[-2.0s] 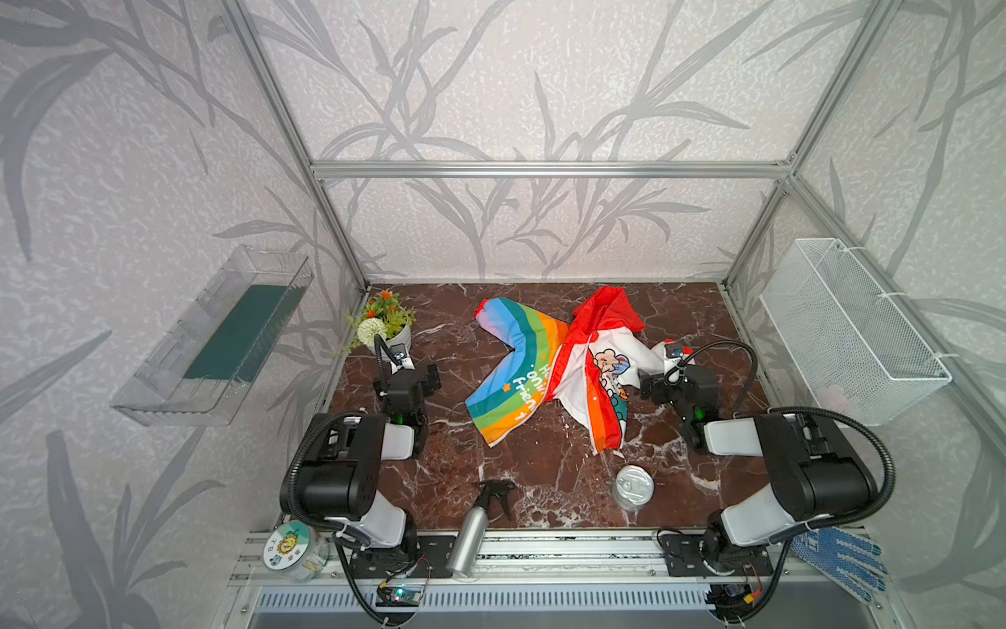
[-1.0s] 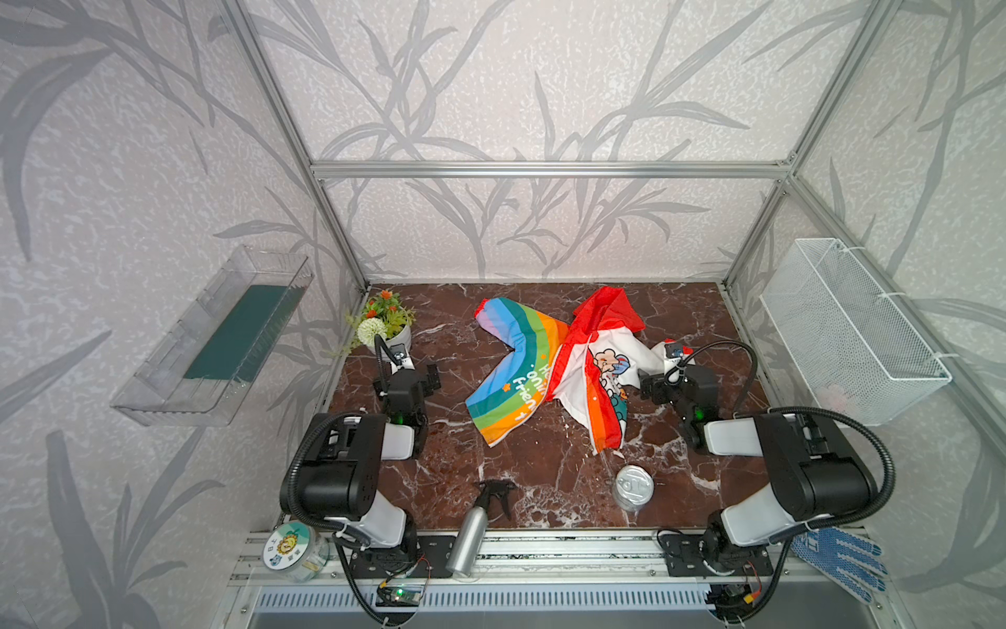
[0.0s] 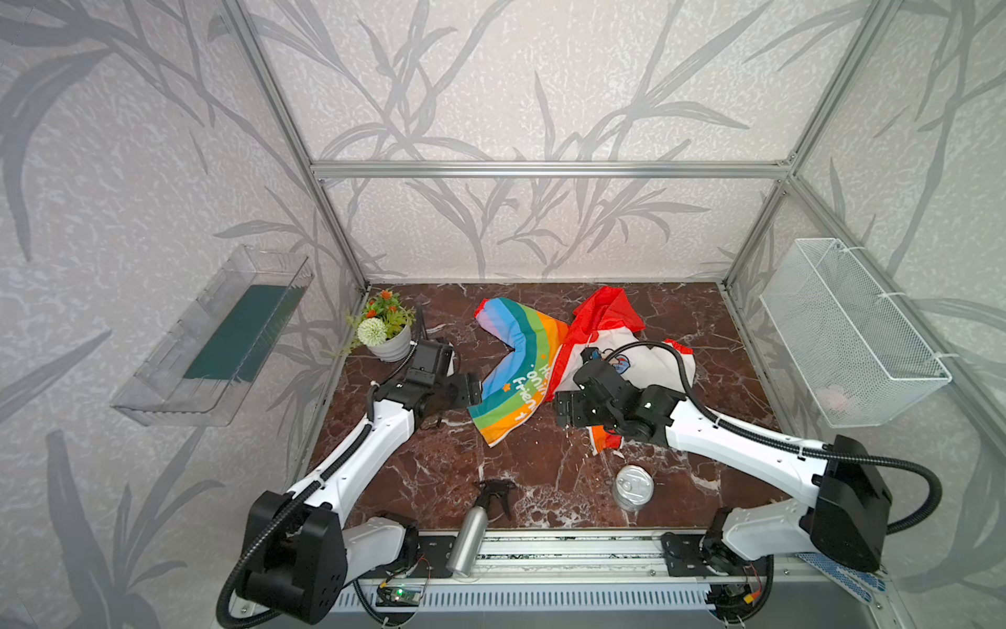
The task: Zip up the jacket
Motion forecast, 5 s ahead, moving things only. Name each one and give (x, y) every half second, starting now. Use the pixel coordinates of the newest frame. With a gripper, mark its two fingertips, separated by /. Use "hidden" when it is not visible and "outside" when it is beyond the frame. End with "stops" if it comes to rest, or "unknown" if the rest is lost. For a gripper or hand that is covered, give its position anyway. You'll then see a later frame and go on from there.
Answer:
robot's left gripper: (447, 394)/(480, 388) (466, 425)/(487, 418) (474, 425)/(489, 421) (491, 412)/(491, 412) (497, 403)/(497, 403) (500, 405)/(500, 405) (502, 404)/(502, 404) (495, 405)/(508, 396) (500, 405)/(509, 396) (498, 422)/(510, 405) (504, 401)/(504, 401)
robot's right gripper: (553, 406)/(591, 403) (539, 408)/(576, 410) (553, 409)/(589, 415) (540, 411)/(572, 422) (511, 426)/(533, 443) (500, 420)/(512, 431) (506, 412)/(510, 417) (518, 408)/(518, 409) (526, 399)/(527, 400) stops

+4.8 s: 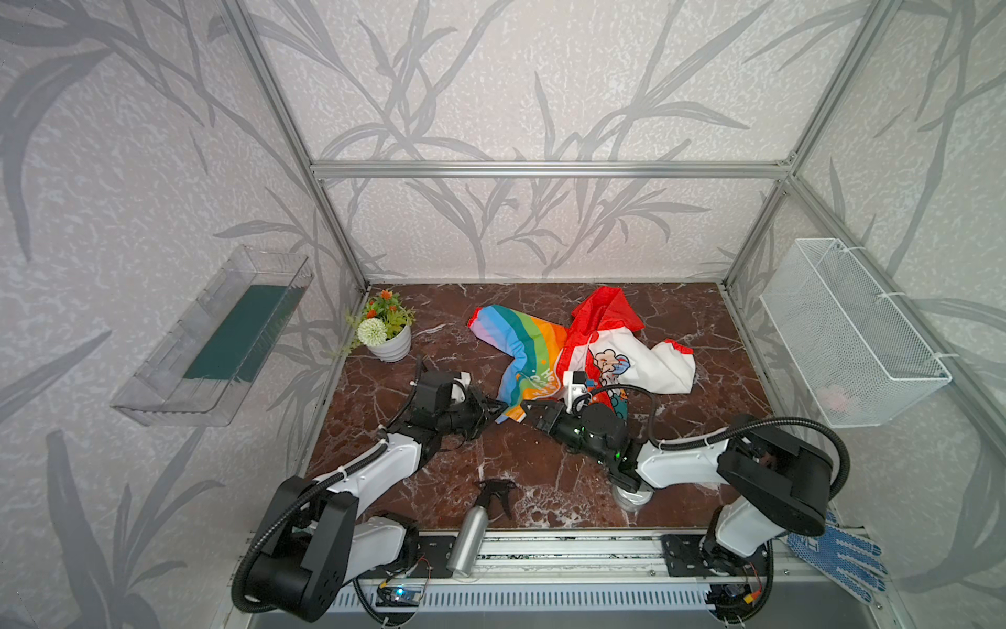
robot's left gripper: (505, 407)/(506, 406) (505, 399)/(506, 399) (505, 400)/(505, 400) (500, 397)/(505, 391) (497, 398)/(507, 387) (498, 399)/(503, 393) (499, 398)/(501, 396) (498, 399)/(501, 396) (499, 398)/(500, 397) (499, 392)/(499, 392) (500, 372)/(500, 372)
robot's right gripper: (523, 403)/(523, 403) (519, 389)/(520, 389) (507, 393)/(507, 393) (503, 393)/(504, 393) (502, 397)/(502, 397) (499, 392)/(499, 393) (500, 394)/(500, 394) (502, 394)/(502, 394) (502, 398)/(503, 398) (513, 386)/(525, 397) (579, 408)/(601, 425)

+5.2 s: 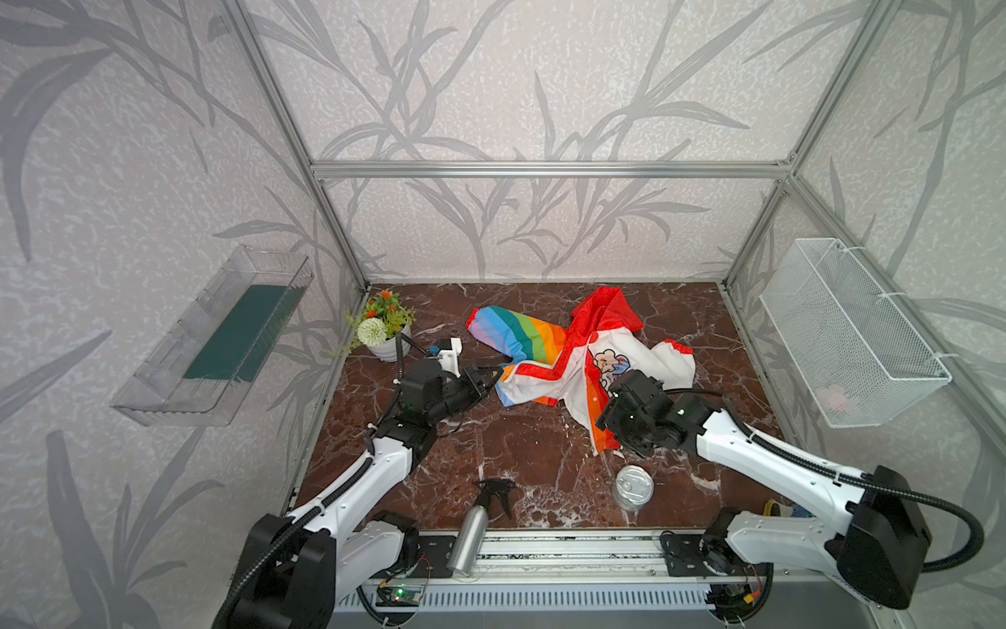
rainbow, red and white jacket: (580, 357) (580, 357) (580, 356) (573, 338) (559, 308) (556, 330) (553, 352) stops
robot's left gripper: (500, 371)/(500, 371) (500, 371)/(500, 371) (500, 372)/(500, 372) (503, 325)/(503, 325) (479, 218)/(479, 218) (511, 357)/(511, 357) stops
robot's right gripper: (598, 421)/(622, 439) (596, 425)/(619, 441) (596, 431)/(614, 443) (618, 401)/(618, 401) (629, 323)/(629, 324) (616, 411)/(626, 420) (604, 420)/(617, 426) (610, 432)/(624, 437) (607, 428)/(620, 434) (605, 430)/(615, 435) (607, 423)/(608, 423)

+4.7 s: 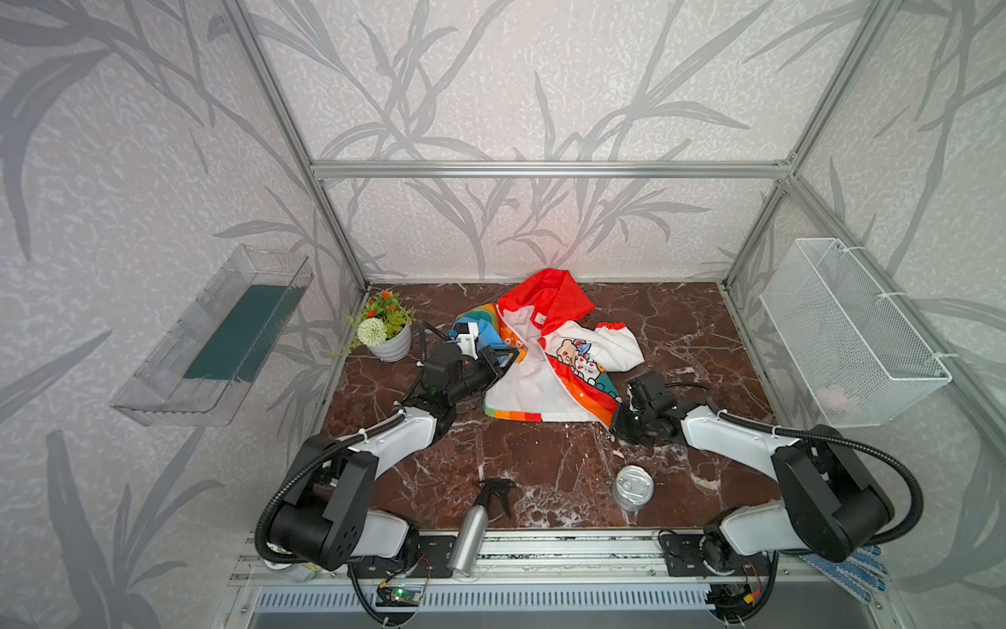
rainbow, red and white jacket: (553, 352) (559, 347) (567, 318) (548, 304) (535, 305) (527, 310) (523, 313) stops
robot's left gripper: (517, 353)/(517, 353) (521, 327)/(521, 327) (502, 213)/(502, 213) (484, 147)/(484, 148) (491, 141)/(491, 141) (500, 151)/(500, 152) (490, 155)/(490, 156) (498, 161)/(498, 161) stops
robot's right gripper: (609, 430)/(612, 432) (606, 387)/(606, 387) (610, 250)/(610, 250) (579, 189)/(579, 188) (576, 168)/(576, 167) (544, 178)/(544, 178) (545, 181)/(545, 180) (545, 181)/(545, 180) (558, 174)/(558, 173) (553, 176)/(553, 175) (542, 179)/(542, 179)

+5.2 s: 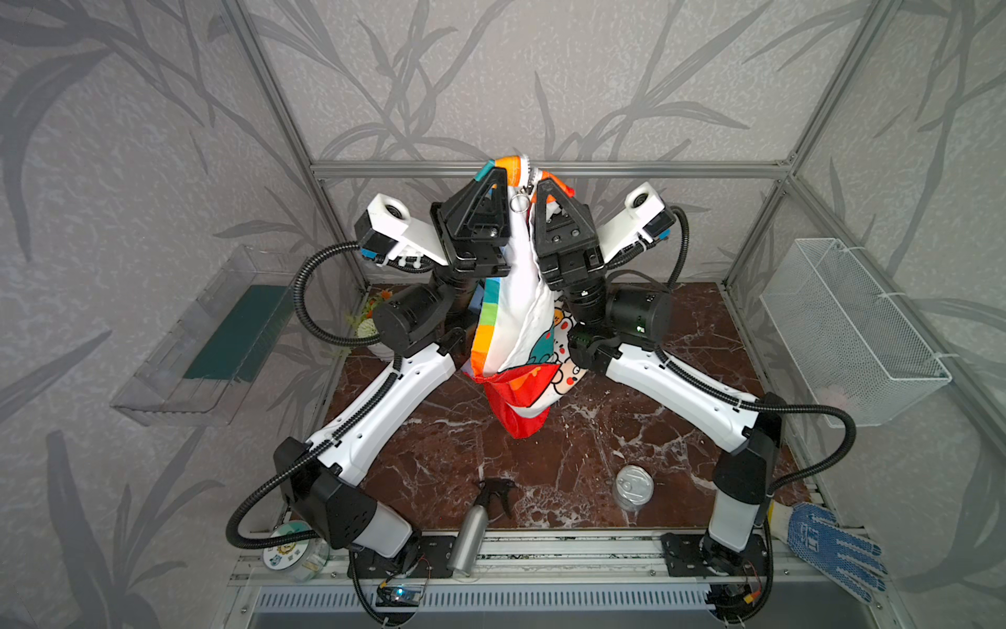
robot's left gripper: (498, 167)/(498, 167) (499, 166)/(499, 166) (499, 166)/(499, 166) (499, 166)/(499, 166) (500, 166)/(500, 166) (504, 167)/(504, 167) (507, 168)/(508, 168) (512, 172)/(512, 173) (518, 176)/(519, 176) stops
robot's right gripper: (543, 180)/(543, 180) (535, 192)/(535, 191) (545, 190)/(545, 189) (553, 185)/(553, 185) (555, 183)/(555, 182) (552, 183)/(552, 182) (553, 181)/(553, 180) (554, 180)/(553, 179) (551, 183)/(551, 183) (552, 191)/(552, 191) (579, 188)/(579, 187)

